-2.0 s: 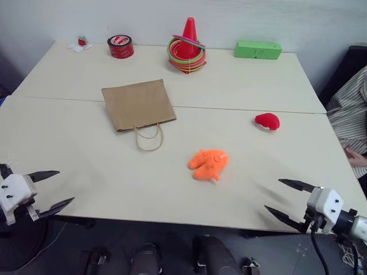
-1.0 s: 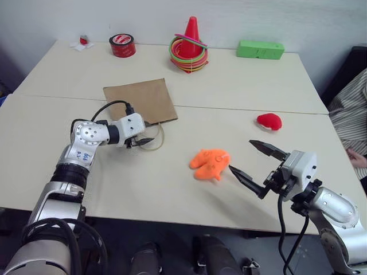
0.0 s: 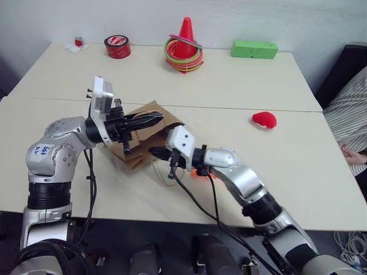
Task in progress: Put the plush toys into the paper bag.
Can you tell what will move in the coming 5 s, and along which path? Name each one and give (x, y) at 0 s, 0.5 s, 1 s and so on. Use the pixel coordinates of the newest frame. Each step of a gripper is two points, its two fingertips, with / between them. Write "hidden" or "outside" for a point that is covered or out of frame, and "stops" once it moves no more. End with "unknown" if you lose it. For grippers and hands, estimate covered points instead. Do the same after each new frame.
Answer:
brown paper bag: (144, 135) (133, 138) (135, 140) (143, 141) (143, 142) (146, 142) (147, 142) (151, 140) (143, 149) (146, 147) (150, 144)
orange plush toy: (205, 164) (204, 163) (206, 163) (210, 163) (207, 162) (204, 160) (188, 155) (161, 146) (157, 154) (159, 148) (158, 147)
left gripper: (163, 115)/(163, 117) (147, 82)/(148, 84) (145, 81)/(146, 84) (157, 96)/(157, 98) (161, 99)/(161, 101) (167, 98)/(167, 100) (172, 96)/(173, 98) (185, 100)/(185, 103) (183, 96)/(184, 99) (179, 101)/(179, 104) (174, 94)/(175, 97)
right gripper: (149, 149)/(149, 151) (151, 155)/(150, 157) (174, 152)/(169, 163) (211, 143)/(197, 170) (259, 168)/(241, 188) (205, 145)/(200, 162) (193, 145)/(189, 155) (162, 134)/(160, 144) (153, 143)/(149, 151) (165, 132)/(152, 151) (249, 145)/(237, 167)

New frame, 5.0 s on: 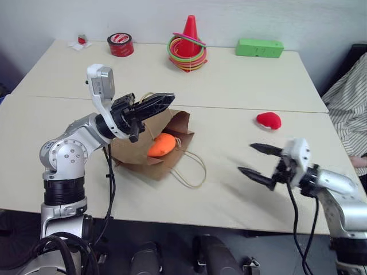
brown paper bag: (150, 144) (142, 145) (144, 147) (141, 144) (131, 140) (124, 146) (120, 153) (122, 151) (122, 152) (131, 153) (163, 148)
orange plush toy: (158, 147) (153, 149) (155, 150) (149, 149) (143, 143) (138, 149) (134, 156) (131, 154) (131, 155) (137, 159) (167, 156)
red plush toy: (269, 121) (256, 117) (257, 116) (206, 134) (161, 125) (148, 136) (140, 144) (141, 142) (140, 143) (149, 146) (175, 143)
left gripper: (174, 94)/(175, 97) (173, 93)/(174, 96) (170, 102)/(171, 105) (161, 92)/(161, 95) (159, 94)/(160, 96) (160, 96)/(161, 99) (158, 98)/(159, 101) (151, 100)/(152, 103) (154, 103)/(154, 106) (155, 105)/(155, 108) (159, 105)/(160, 111)
right gripper: (249, 145)/(237, 167) (302, 131)/(275, 144) (267, 114)/(256, 125) (207, 129)/(204, 137) (164, 121)/(161, 130) (149, 131)/(144, 139) (142, 137)/(135, 148) (159, 139)/(151, 158) (170, 147)/(162, 159) (171, 160)/(170, 163) (197, 139)/(196, 143)

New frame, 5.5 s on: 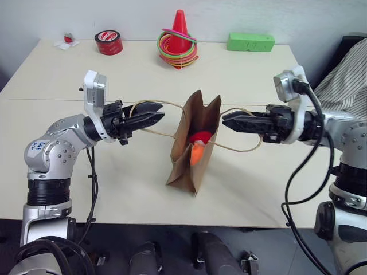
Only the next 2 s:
brown paper bag: (195, 143) (196, 143) (194, 142) (197, 140) (200, 137)
left gripper: (163, 105)/(165, 114) (130, 124)/(134, 148) (148, 148)/(157, 175) (164, 147)/(172, 164) (177, 146)/(182, 151)
right gripper: (222, 117)/(222, 123) (264, 127)/(264, 143) (217, 171)/(216, 174) (202, 170)/(202, 173) (195, 169)/(194, 172)

